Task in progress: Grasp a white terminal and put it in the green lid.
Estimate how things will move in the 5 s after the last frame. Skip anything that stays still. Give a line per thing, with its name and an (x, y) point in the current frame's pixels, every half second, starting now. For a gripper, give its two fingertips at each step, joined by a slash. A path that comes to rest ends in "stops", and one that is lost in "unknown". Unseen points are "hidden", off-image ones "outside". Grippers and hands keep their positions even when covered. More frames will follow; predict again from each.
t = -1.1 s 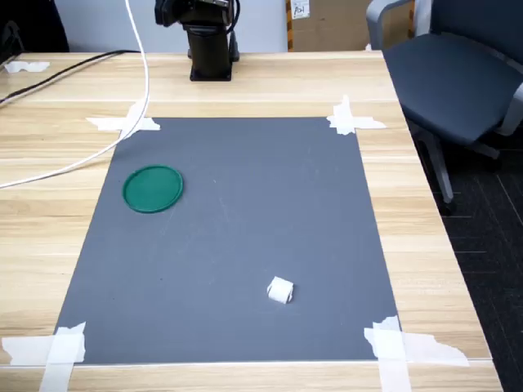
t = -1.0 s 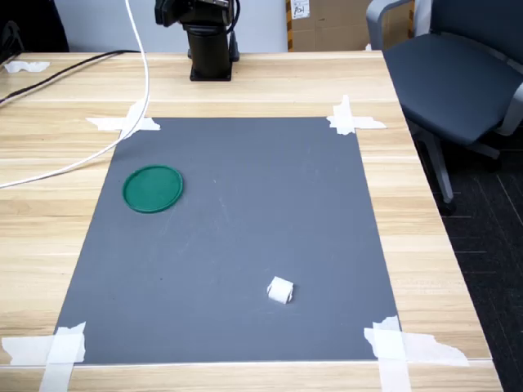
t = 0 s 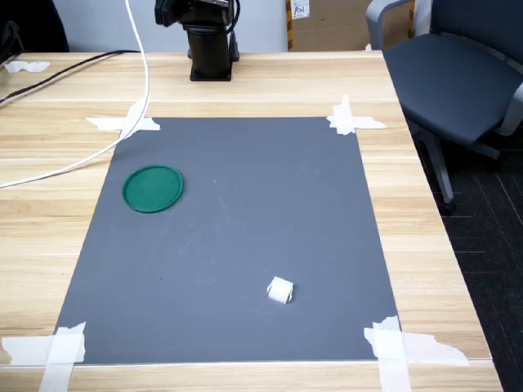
white terminal block: (280, 290) (280, 290) (280, 290) (280, 290) (280, 290) (280, 290) (280, 290) (280, 290) (280, 290) (280, 290) (262, 281)
gripper: (166, 25)/(166, 25) (176, 81)/(176, 81) (155, 91)/(155, 91) (153, 114)/(153, 114) (166, 148)/(165, 148) (216, 171)/(173, 201) (265, 187)/(229, 233) (297, 225)/(268, 270) (294, 249)/(265, 293) (296, 266)/(268, 309) (290, 280)/(278, 297)

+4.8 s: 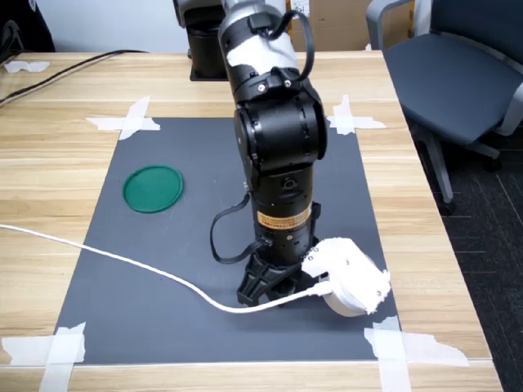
white terminal block: (282, 290) (221, 264) (151, 211) (151, 169) (156, 153) (157, 157) (149, 169) (150, 179) stops
gripper: (293, 273)/(274, 301) (277, 281)/(259, 299) (163, 208)/(134, 223) (168, 158)/(148, 170) (163, 151)/(145, 161) (164, 155)/(147, 164) (158, 166)/(142, 177) (158, 176)/(143, 187) (170, 168)/(135, 190) (147, 130)/(118, 133) (135, 43)/(135, 43)

